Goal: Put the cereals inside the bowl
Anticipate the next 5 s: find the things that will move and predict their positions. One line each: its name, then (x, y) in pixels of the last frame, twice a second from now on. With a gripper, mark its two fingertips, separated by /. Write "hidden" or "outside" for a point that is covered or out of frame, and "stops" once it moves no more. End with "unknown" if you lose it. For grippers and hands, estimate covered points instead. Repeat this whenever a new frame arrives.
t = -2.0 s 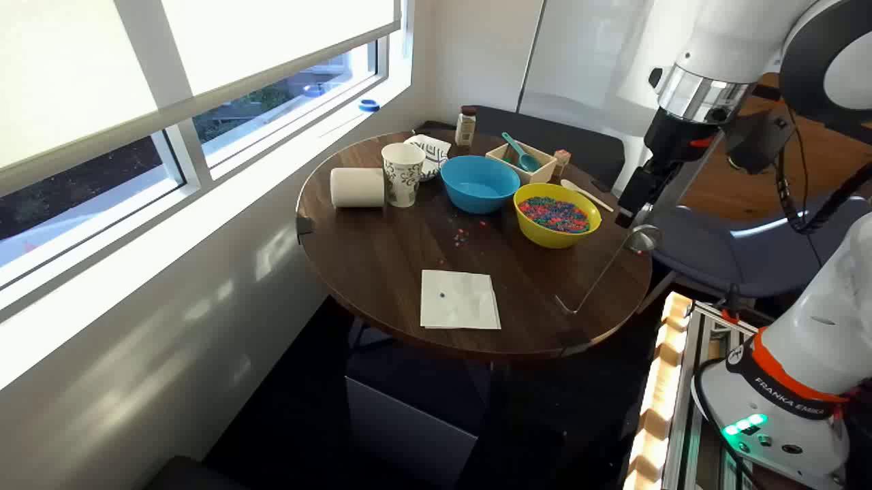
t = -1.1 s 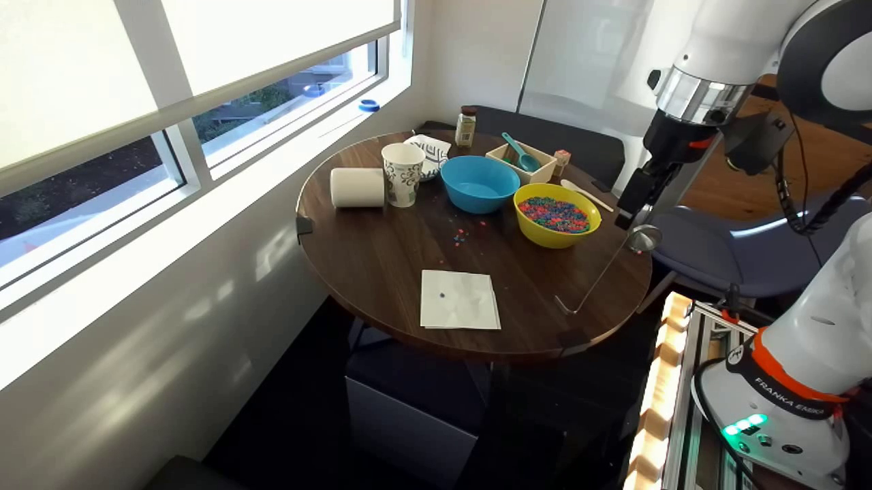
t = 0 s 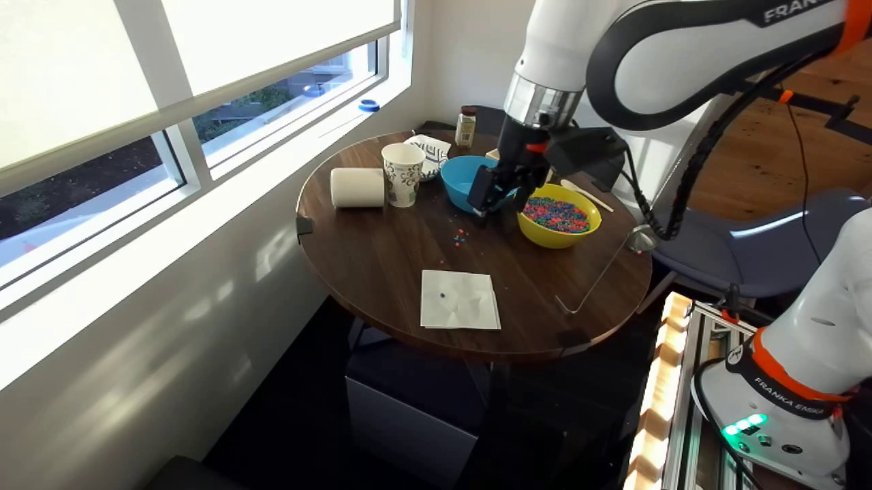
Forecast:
small colorful cereal pieces: (459, 238) (459, 238) (459, 238) (459, 238) (459, 238) (459, 238) (459, 239) (457, 240) (453, 242) (459, 230) (497, 205)
gripper: (516, 209)/(482, 225) (480, 222)/(440, 231) (480, 228)/(442, 234) (464, 240)/(441, 243) (464, 238)/(440, 241) (460, 238)/(442, 240) (465, 241)/(446, 243) (462, 241)/(446, 243) (455, 242)/(452, 242) (451, 231)/(448, 231) (483, 191)/(480, 191)

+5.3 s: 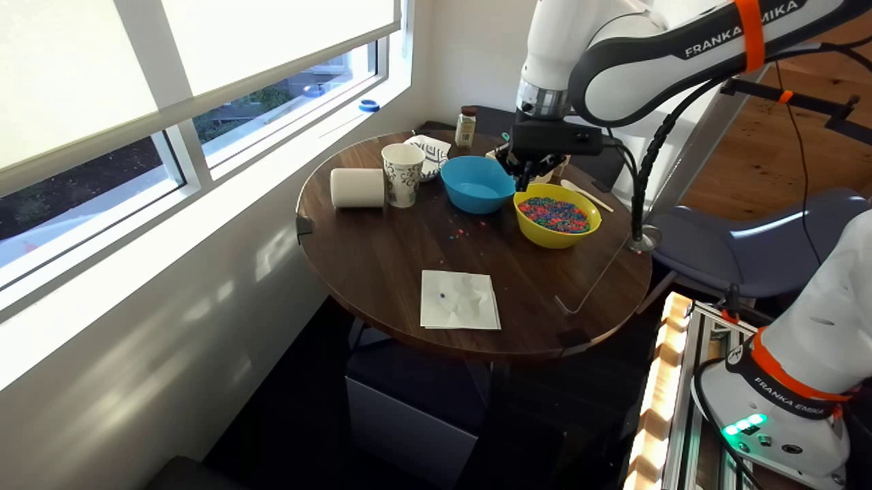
small colorful cereal pieces: (522, 188) (541, 200) (542, 211) stops
small colorful cereal pieces: (452, 237) (452, 237) (452, 237) (452, 237) (452, 237) (452, 237) (452, 237) (448, 237) (448, 232) (461, 216) (495, 213)
gripper: (522, 188)/(519, 188) (546, 196)/(538, 196) (549, 193)/(516, 195) (520, 206)/(475, 209) (487, 215)/(443, 217) (466, 223)/(434, 225) (464, 231)/(435, 232) (458, 236)/(439, 237) (447, 236)/(444, 236) (464, 207)/(461, 208) (513, 188)/(510, 188)

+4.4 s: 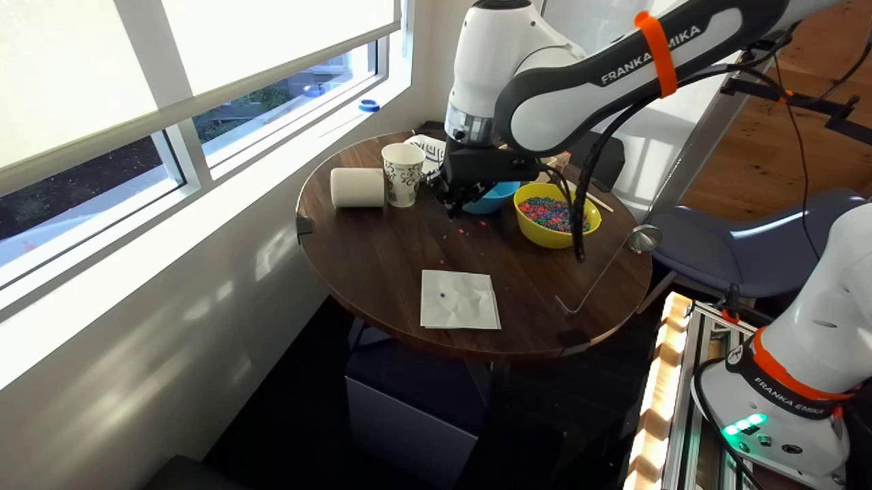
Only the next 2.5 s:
small colorful cereal pieces: (454, 216) (488, 214) (523, 211) (546, 210) stops
gripper: (456, 215)/(453, 215) (504, 189)/(500, 189) (540, 192)/(537, 192) (559, 189)/(534, 189) (573, 173)/(534, 182) (609, 154)/(581, 169)

